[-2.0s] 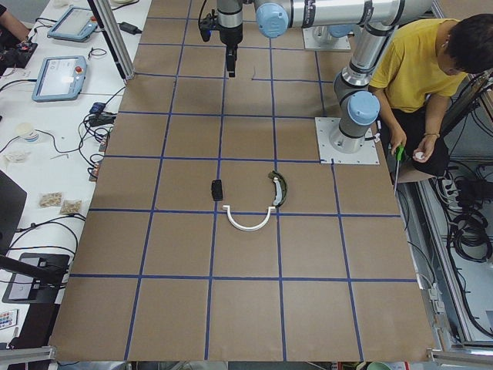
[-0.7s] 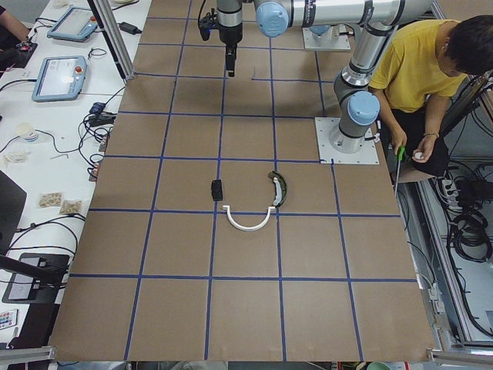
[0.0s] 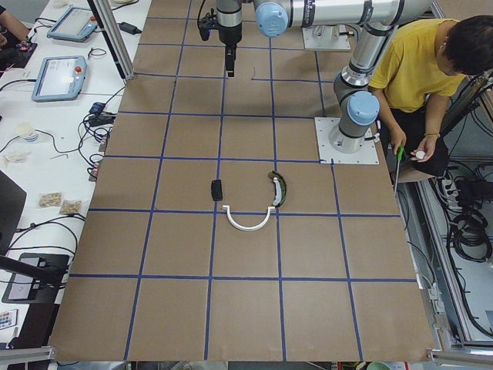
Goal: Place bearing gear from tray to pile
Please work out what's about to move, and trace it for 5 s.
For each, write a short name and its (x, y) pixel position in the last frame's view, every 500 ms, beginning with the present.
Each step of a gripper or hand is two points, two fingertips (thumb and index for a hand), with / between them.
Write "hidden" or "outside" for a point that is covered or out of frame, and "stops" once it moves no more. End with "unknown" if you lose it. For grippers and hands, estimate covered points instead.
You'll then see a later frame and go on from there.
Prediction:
robot's right gripper: outside outside outside outside outside outside outside (226, 21)/(226, 18) (237, 67)/(237, 65) (241, 81)/(241, 77) (224, 45)/(223, 36)

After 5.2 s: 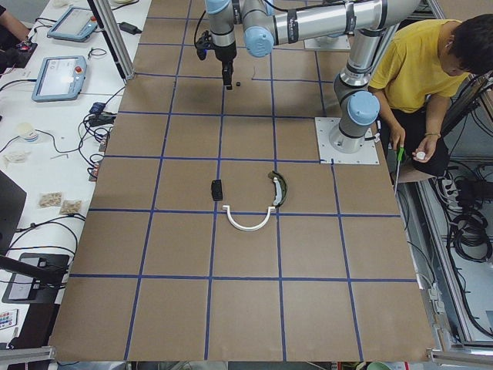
small black bearing gear: (238, 83) (238, 83) (238, 83) (238, 83) (238, 83) (238, 83) (238, 83) (228, 86) (217, 105) (211, 148) (225, 170)
small black bearing gear: hidden hidden hidden hidden hidden hidden hidden hidden hidden (232, 34) (237, 52)
robot's left gripper: (230, 89)/(231, 73) (232, 85)/(233, 70) (232, 85)/(234, 71) (235, 86)/(238, 74) (236, 88)/(238, 76) (237, 88)/(239, 80) (239, 87)/(240, 83) (233, 86)/(234, 83) (212, 102)/(212, 98) (213, 159)/(214, 154) (232, 191)/(233, 186)
robot's right gripper: (222, 26)/(219, 16) outside outside outside outside outside outside outside outside (235, 42)/(235, 39) (247, 71)/(246, 68)

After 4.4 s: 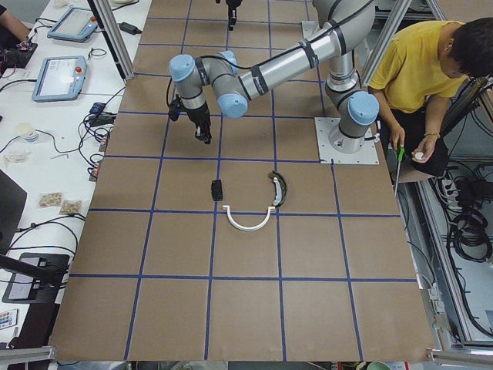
small black bearing gear: (207, 142) (221, 164) (235, 186) (241, 196) stops
small black bearing gear: (231, 29) (235, 47) (240, 66) (242, 76) (242, 80) (242, 80) (242, 80) (242, 80) (242, 80) (242, 80) (234, 90)
robot's left gripper: (209, 143)/(210, 138) (228, 187)/(228, 182) (239, 196)/(239, 191) (241, 197)/(242, 191) (234, 197)/(236, 180) (211, 148)/(214, 131) (216, 102)/(219, 88) (233, 87)/(235, 73) (239, 87)/(240, 73) (242, 86)/(243, 74) (242, 86)/(243, 80)
robot's right gripper: (231, 29)/(230, 26) (246, 66)/(245, 64) (244, 75)/(244, 72) (242, 78)/(241, 73) (222, 47)/(220, 36) (216, 4)/outside outside outside stops

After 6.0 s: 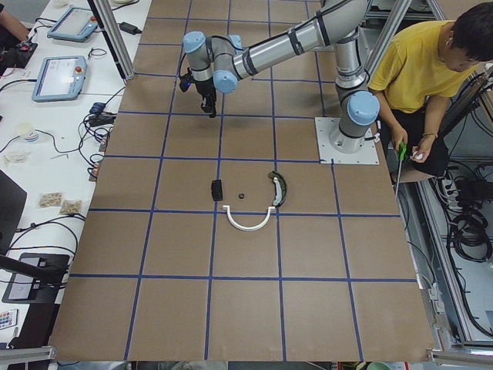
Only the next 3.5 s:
small black bearing gear: (213, 116) (224, 152) (234, 184) (239, 187) stops
hand on the left: (405, 144)/(398, 151) (406, 144)/(399, 151) (407, 144)/(399, 151) (406, 144)/(399, 151) (404, 145)/(395, 151) (400, 145)/(390, 150) (407, 126)/(401, 138) (391, 112)/(387, 119)
hand on the right: (414, 151)/(415, 160) (414, 151)/(415, 160) (414, 151)/(415, 160) (413, 152)/(415, 160) (413, 150)/(415, 157) (414, 144)/(416, 150) (421, 120)/(424, 126) (426, 94)/(430, 102)
robot's left gripper: (214, 116)/(215, 112) (218, 166)/(219, 162) (235, 186)/(236, 181) (240, 191)/(241, 186) (242, 191)/(242, 185) (239, 194)/(241, 177) (219, 159)/(220, 141) (214, 102)/(215, 85)

